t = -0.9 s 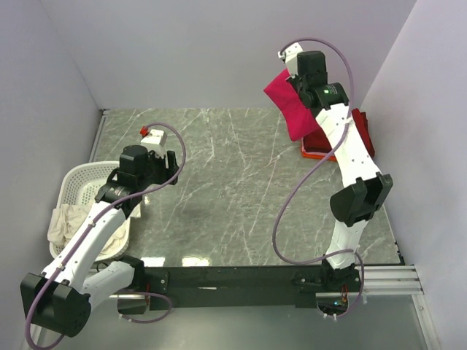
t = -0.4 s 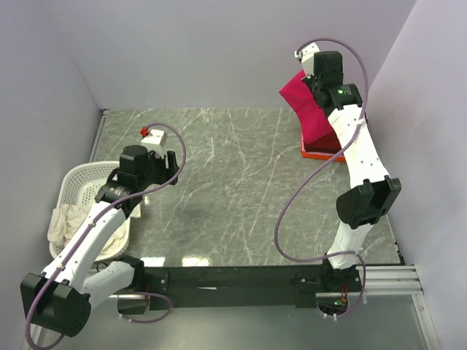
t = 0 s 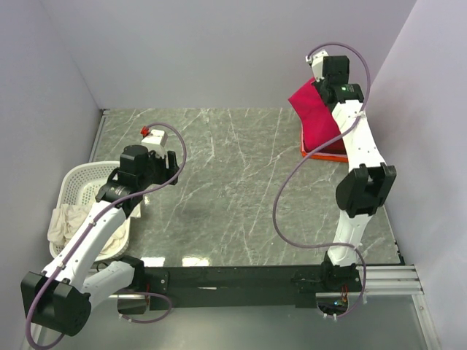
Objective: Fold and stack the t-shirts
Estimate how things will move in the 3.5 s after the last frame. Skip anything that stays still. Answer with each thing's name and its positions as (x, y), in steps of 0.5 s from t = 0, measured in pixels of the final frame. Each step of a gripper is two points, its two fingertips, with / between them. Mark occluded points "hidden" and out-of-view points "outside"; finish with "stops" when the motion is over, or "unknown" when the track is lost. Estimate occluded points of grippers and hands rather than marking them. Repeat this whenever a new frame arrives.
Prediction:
folded pink t-shirt: (323, 112) (334, 119) (340, 124) stops
robot's left gripper: (161, 167)/(179, 169) (162, 167)/(179, 170) (162, 167)/(179, 170) (162, 167)/(179, 170) (162, 167)/(180, 170) (162, 167)/(180, 170) (162, 168)/(180, 171) (143, 160)/(169, 159)
robot's right gripper: (335, 95)/(336, 94) (349, 101)/(352, 99) (346, 106)/(363, 98) (362, 122)/(363, 121) (354, 143)/(356, 142) (354, 124)/(356, 123) (339, 138)/(340, 137) (329, 119)/(354, 111)

